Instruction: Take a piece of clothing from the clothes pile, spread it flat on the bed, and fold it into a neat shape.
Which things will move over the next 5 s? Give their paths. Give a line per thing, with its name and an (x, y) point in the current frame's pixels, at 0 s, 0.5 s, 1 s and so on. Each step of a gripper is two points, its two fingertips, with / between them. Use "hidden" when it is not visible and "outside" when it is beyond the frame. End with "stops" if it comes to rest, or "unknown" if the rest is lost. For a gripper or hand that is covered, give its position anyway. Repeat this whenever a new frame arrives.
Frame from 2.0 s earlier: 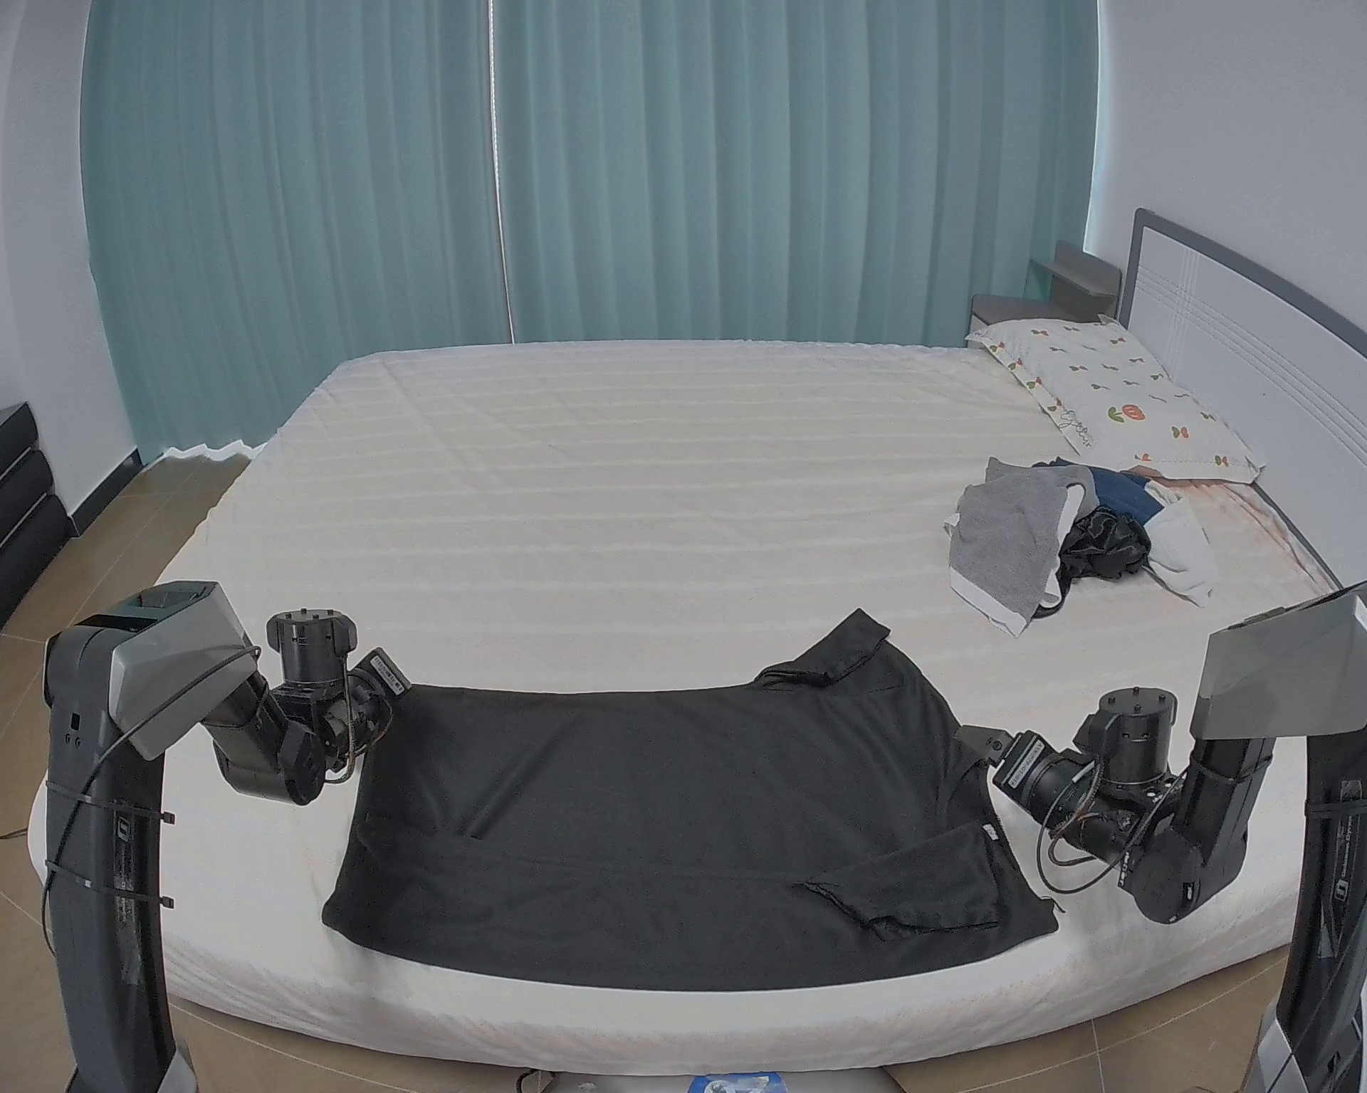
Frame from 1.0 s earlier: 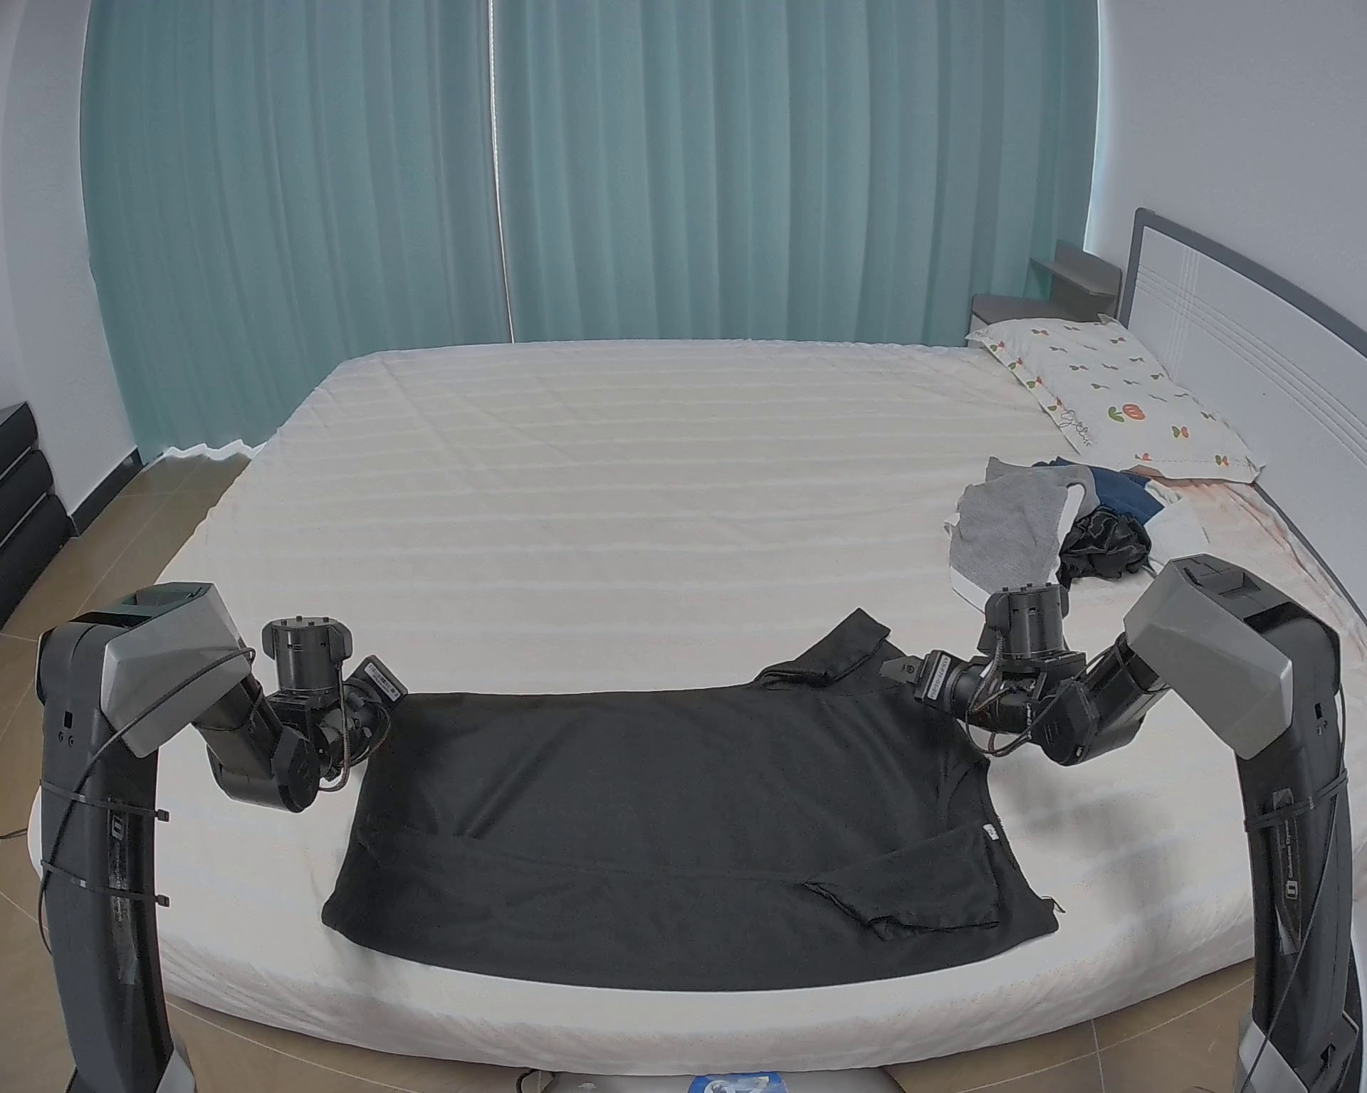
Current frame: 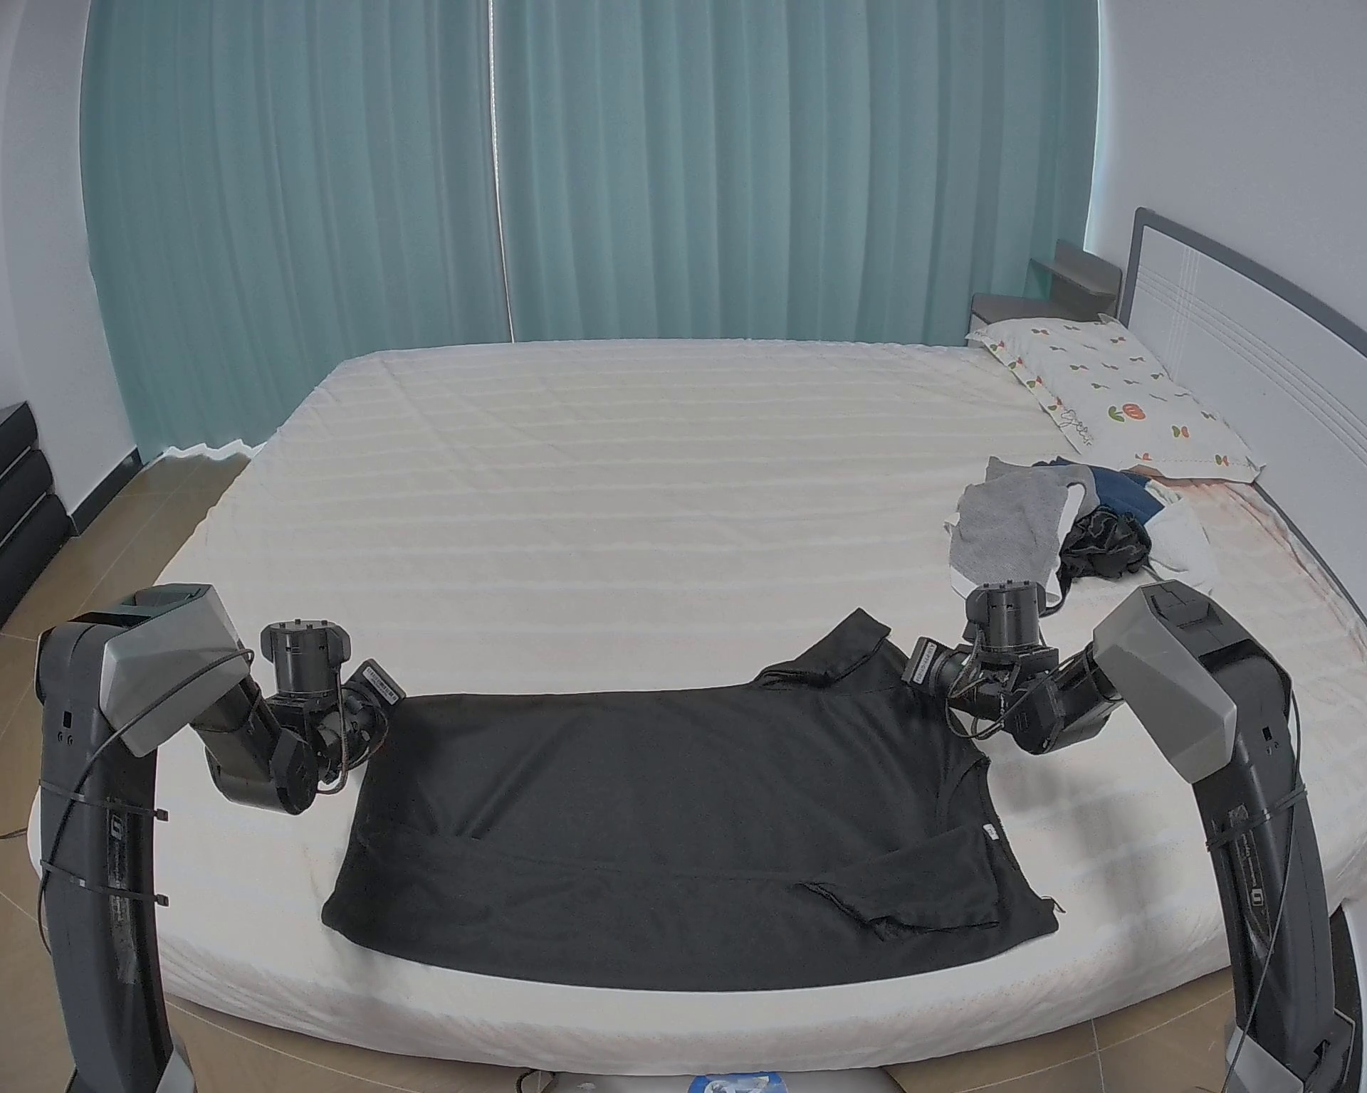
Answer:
black T-shirt: (690, 824) (688, 821) (686, 818) (686, 815) (685, 817) (682, 828) (681, 827) (681, 828) (681, 837) (683, 849) (688, 865)
robot's left gripper: (380, 695)/(383, 692) (369, 689)/(372, 685) (356, 681)/(359, 678) (352, 678)/(355, 675) (351, 679)/(354, 676) (350, 689)/(353, 685) (347, 696)/(350, 693) (354, 676)/(357, 673) (351, 692)/(355, 689) (337, 735)/(341, 733) (351, 819)/(355, 818)
robot's right gripper: (914, 660)/(917, 661) (939, 648)/(942, 650) (948, 632)/(951, 634) (956, 619)/(959, 621) (959, 629)/(962, 631) (966, 658)/(969, 660) (978, 666)/(981, 668) (974, 626)/(977, 628) (987, 660)/(989, 662) (999, 733)/(1002, 735) (1000, 808)/(1002, 809)

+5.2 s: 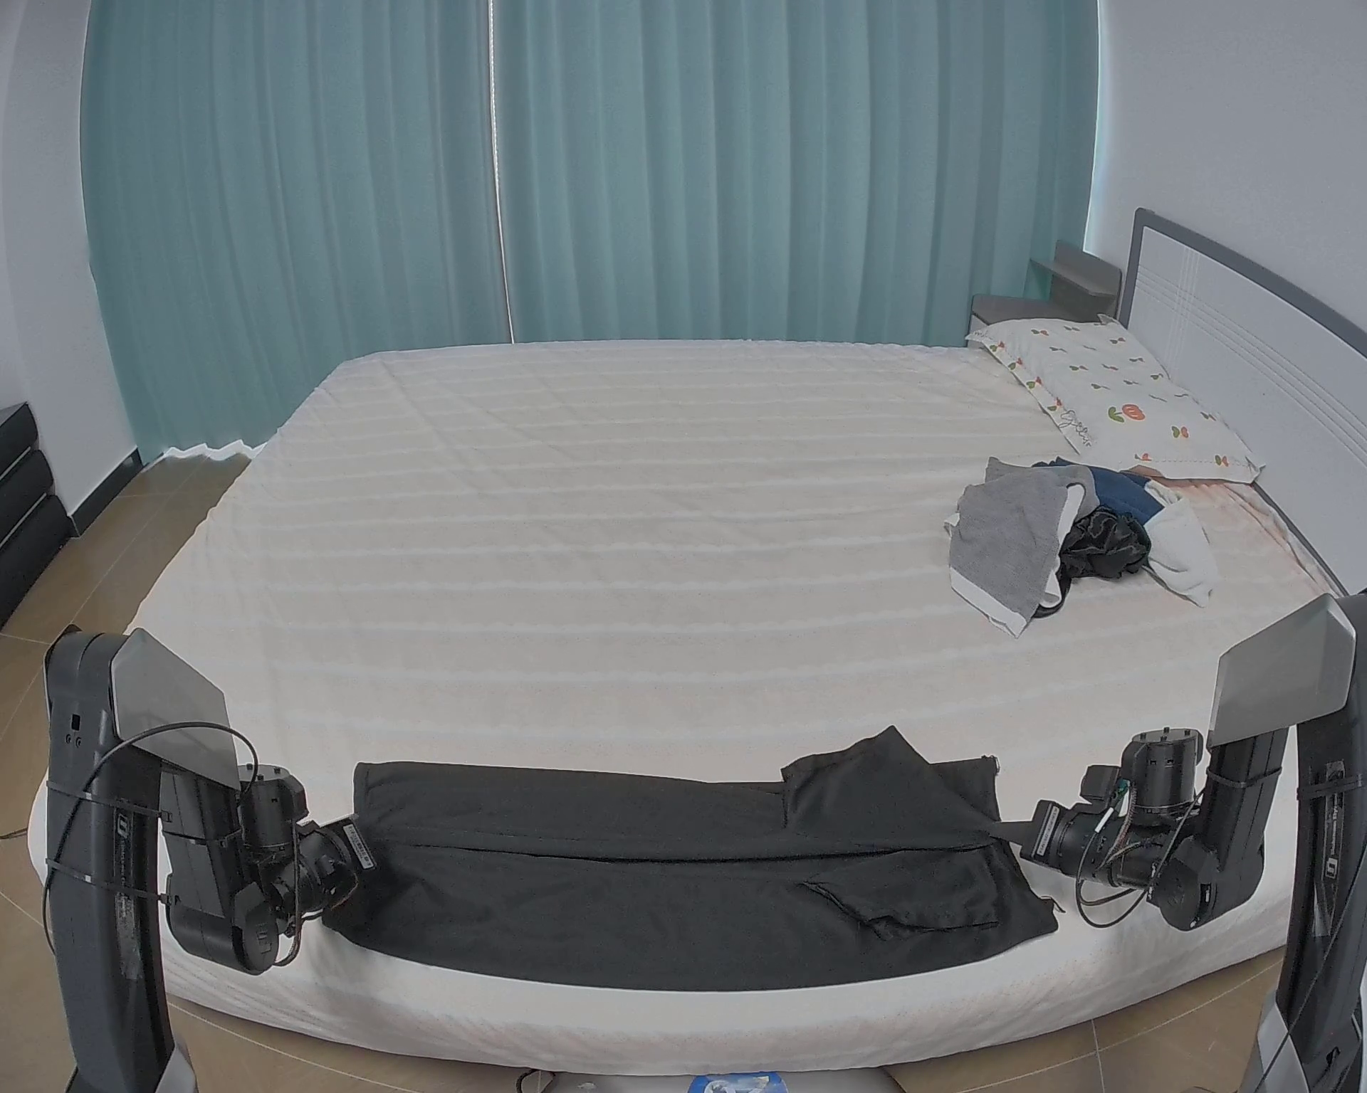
robot's left gripper: (352, 828)/(356, 826) (309, 830)/(379, 805) (270, 784)/(336, 748) (335, 769)/(391, 718) (349, 761)/(401, 707) (370, 758)/(384, 746) (368, 749)/(370, 746) (366, 751)/(368, 748) (359, 751)/(362, 748) (357, 754)/(360, 751) (330, 782)/(374, 720)
robot's right gripper: (999, 820)/(1002, 822) (976, 804)/(1028, 827) (1002, 758)/(1047, 794) (995, 732)/(1031, 783) (979, 753)/(1016, 802) (977, 743)/(1014, 792) (958, 722)/(998, 770) (973, 743)/(983, 754) (996, 741)/(998, 743) (1000, 739)/(1002, 741) (996, 722)/(1035, 770)

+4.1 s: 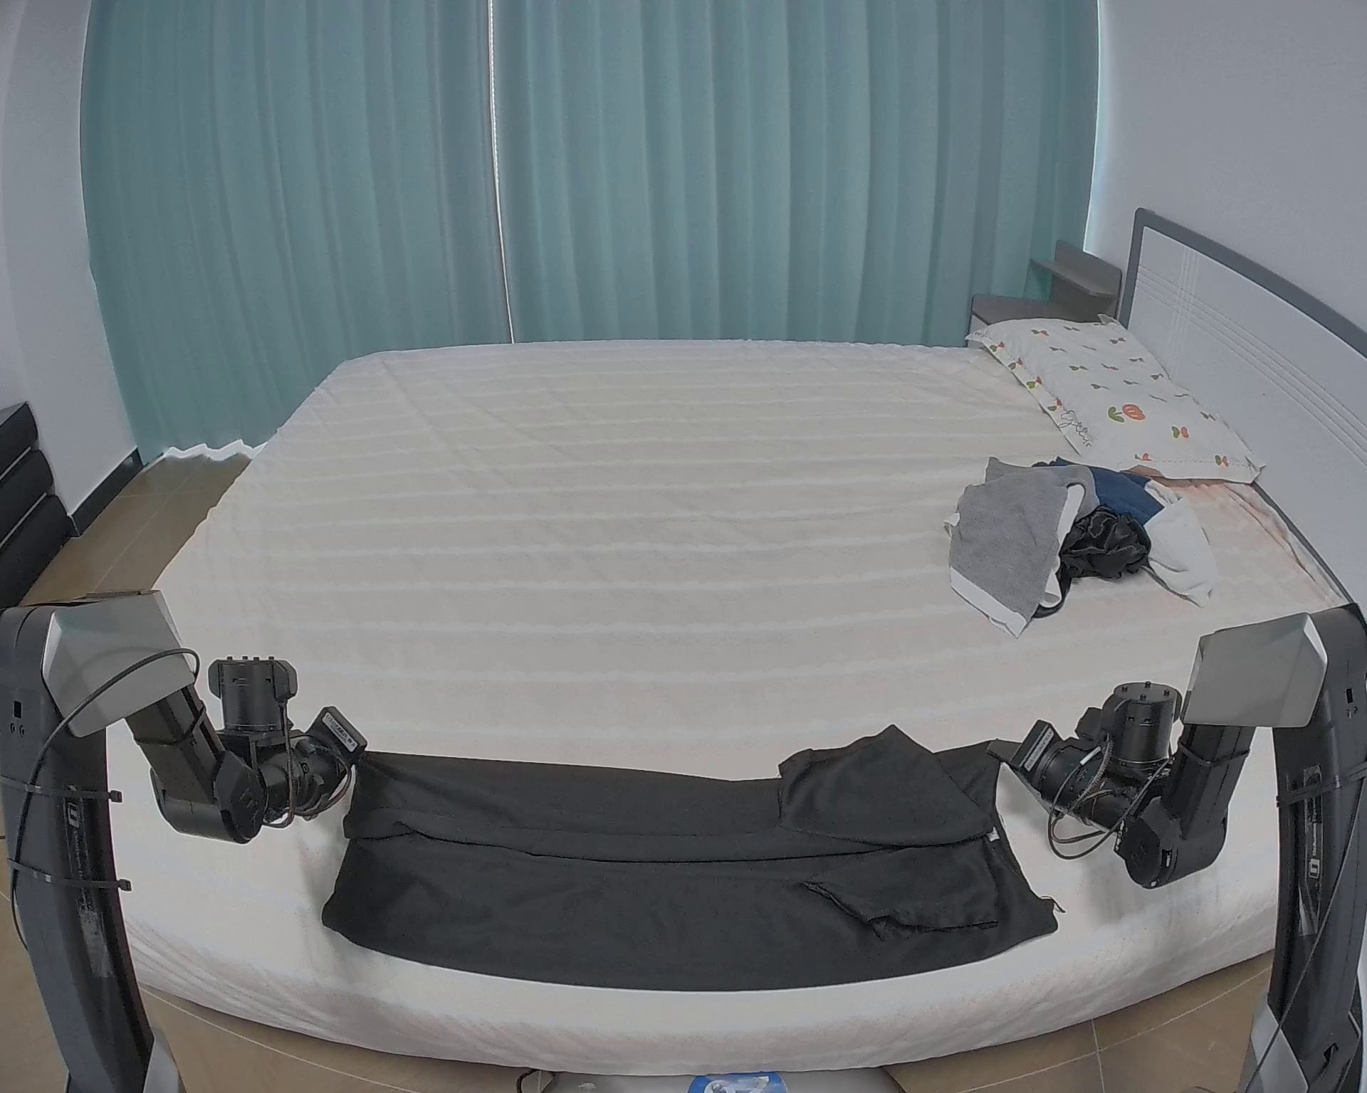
black T-shirt: (688, 869) (689, 857) (691, 845) (692, 833) (692, 825) stops
robot's left gripper: (357, 751)/(360, 748) (356, 757)/(360, 751) (326, 777)/(370, 714) (332, 786)/(375, 717) (339, 816)/(378, 745) (351, 835)/(391, 766) stops
robot's right gripper: (998, 739)/(1001, 741) (999, 739)/(1003, 743) (1002, 725)/(1040, 773) (961, 752)/(1010, 798) (925, 799)/(974, 856) (895, 822)/(947, 878) (885, 818)/(940, 873) (883, 817)/(936, 870) (913, 847)/(916, 850) (917, 861)/(921, 864) (891, 837)/(951, 886)

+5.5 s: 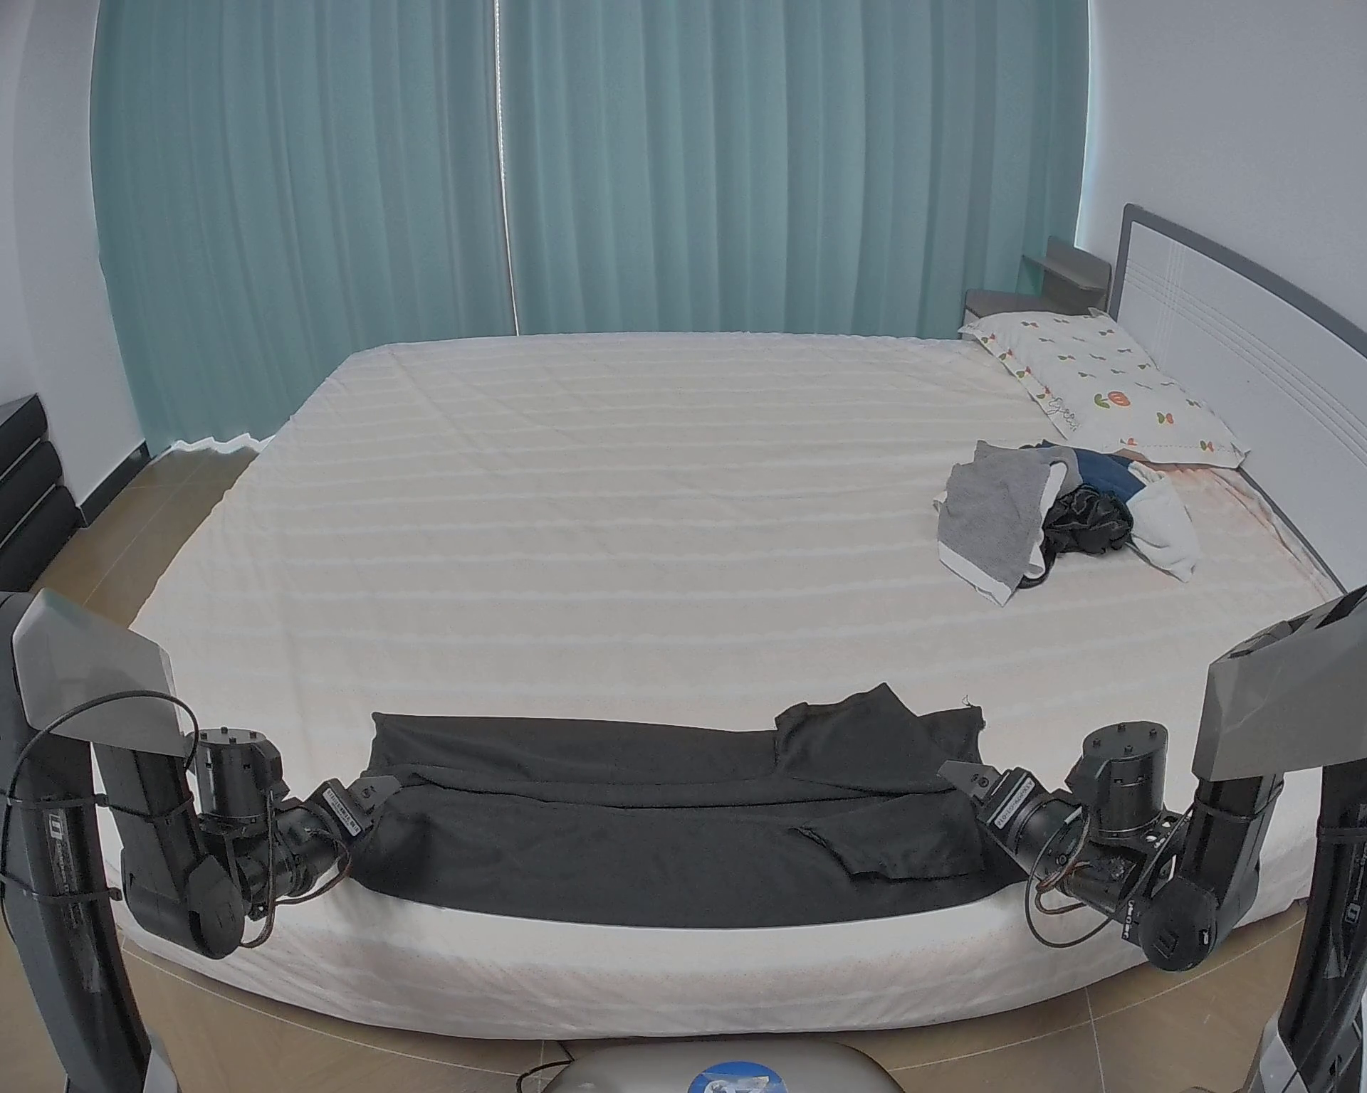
black T-shirt: (692, 815) (692, 815) (692, 815) (692, 815) (691, 821) (689, 849) (688, 862) stops
robot's left gripper: (338, 834)/(393, 783) (343, 848)/(387, 817) (335, 861)/(339, 859) (300, 870)/(363, 833) (311, 791)/(362, 734) (338, 781)/(384, 722) (339, 824)/(394, 773) (347, 815)/(352, 811) (339, 820)/(342, 818) (334, 827)/(337, 824) (317, 838)/(368, 778)
robot's right gripper: (950, 762)/(1004, 820) (949, 761)/(1002, 818) (947, 767)/(1000, 824) (947, 766)/(1001, 823) (946, 768)/(999, 824) (941, 778)/(995, 834) (936, 784)/(991, 839) (935, 788)/(990, 842) (935, 789)/(990, 843) (936, 787)/(990, 842) (938, 754)/(991, 808)

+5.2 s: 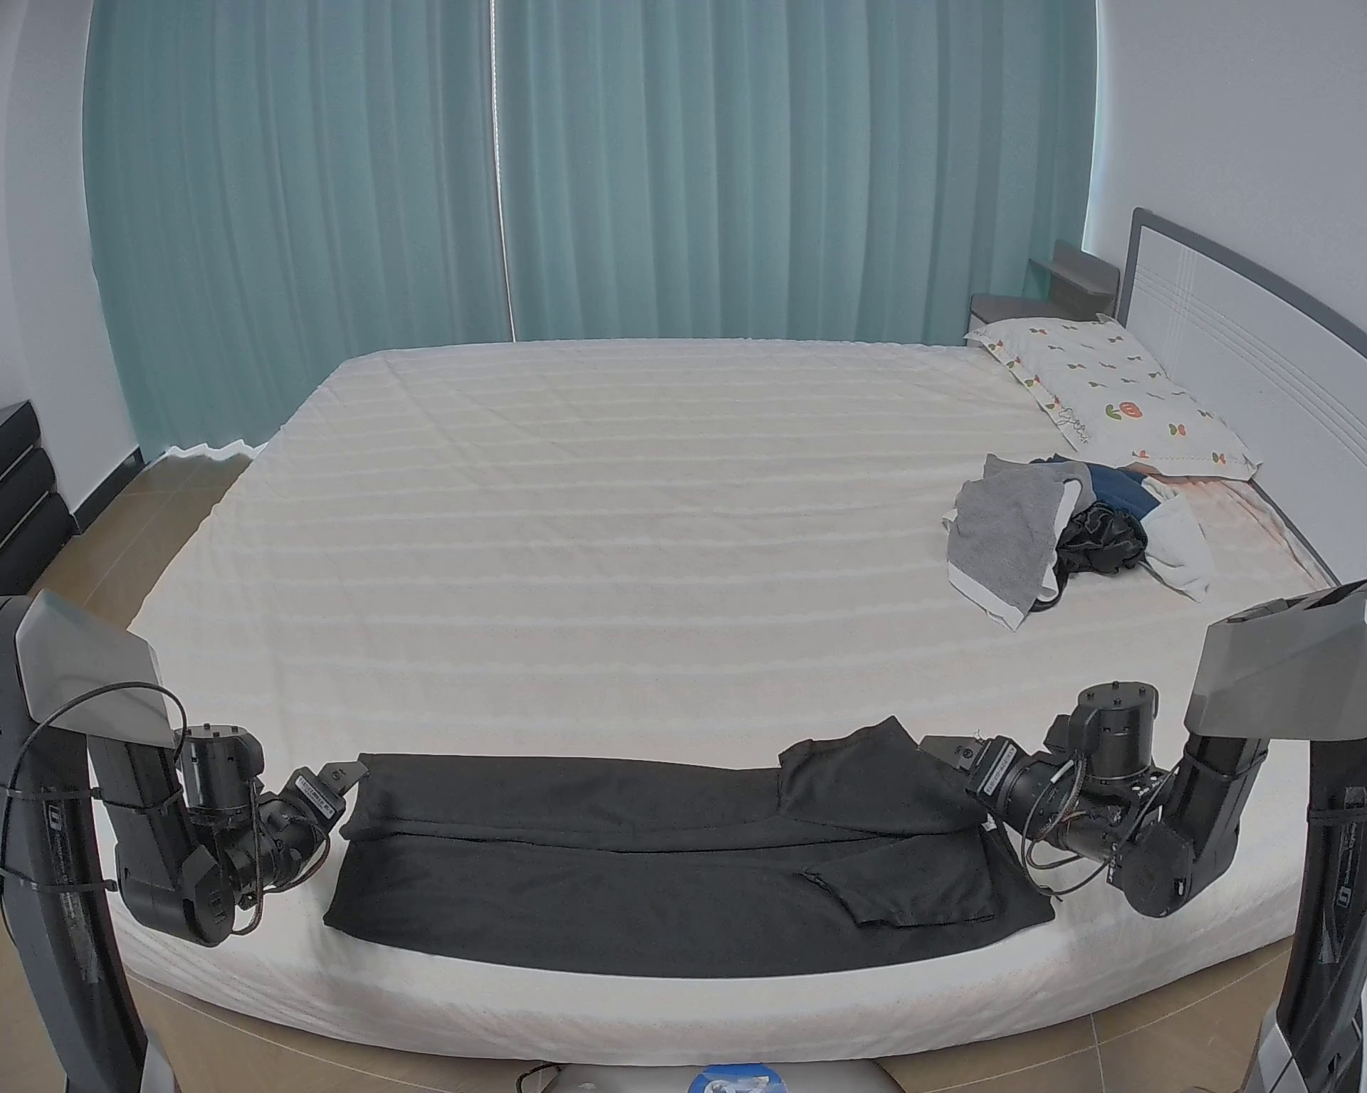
black T-shirt: (686, 860) (686, 860) (685, 861) (683, 862) (683, 862) (683, 862) (683, 862) (683, 859) (683, 836) (666, 833) (645, 835)
robot's left gripper: (315, 832)/(362, 769) (320, 834)/(364, 770) (321, 837)/(366, 774) (322, 838)/(367, 775) (322, 838)/(367, 775) (322, 838)/(367, 775) (317, 824)/(365, 764) (325, 782)/(385, 734) (343, 798)/(405, 752) (355, 794)/(413, 742) (329, 766)/(385, 710)
robot's right gripper: (929, 736)/(985, 784) (898, 727)/(957, 759) (928, 769)/(931, 770) (950, 777)/(953, 779) (963, 797)/(966, 798) (966, 807)/(969, 808) (957, 761)/(1011, 793) (980, 718)/(1020, 770) (989, 710)/(1026, 764) stops

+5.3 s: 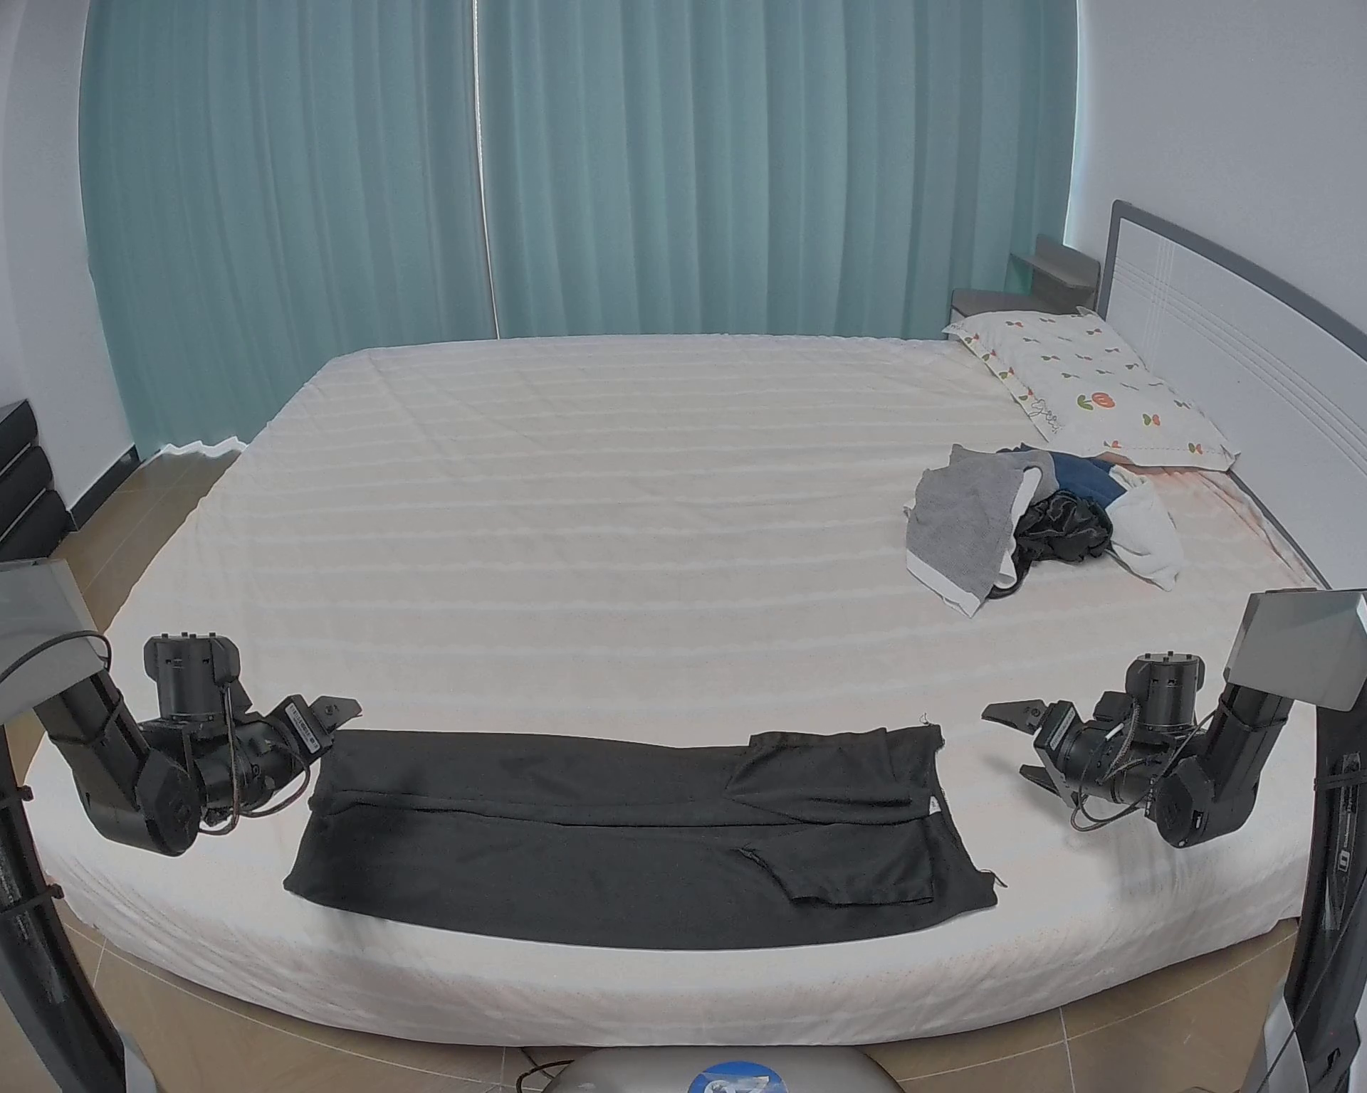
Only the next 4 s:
black T-shirt: (632, 837) (632, 838) (632, 839) (632, 839) (632, 839) (631, 839) (631, 834) (635, 812) (639, 807)
robot's left gripper: (294, 760)/(356, 708) (321, 785)/(392, 762) (308, 795)/(379, 774) (318, 806)/(388, 790) (330, 806)/(374, 796) (341, 792)/(347, 791) (339, 788)/(345, 787) (342, 772)/(347, 769) (361, 752)/(367, 749)

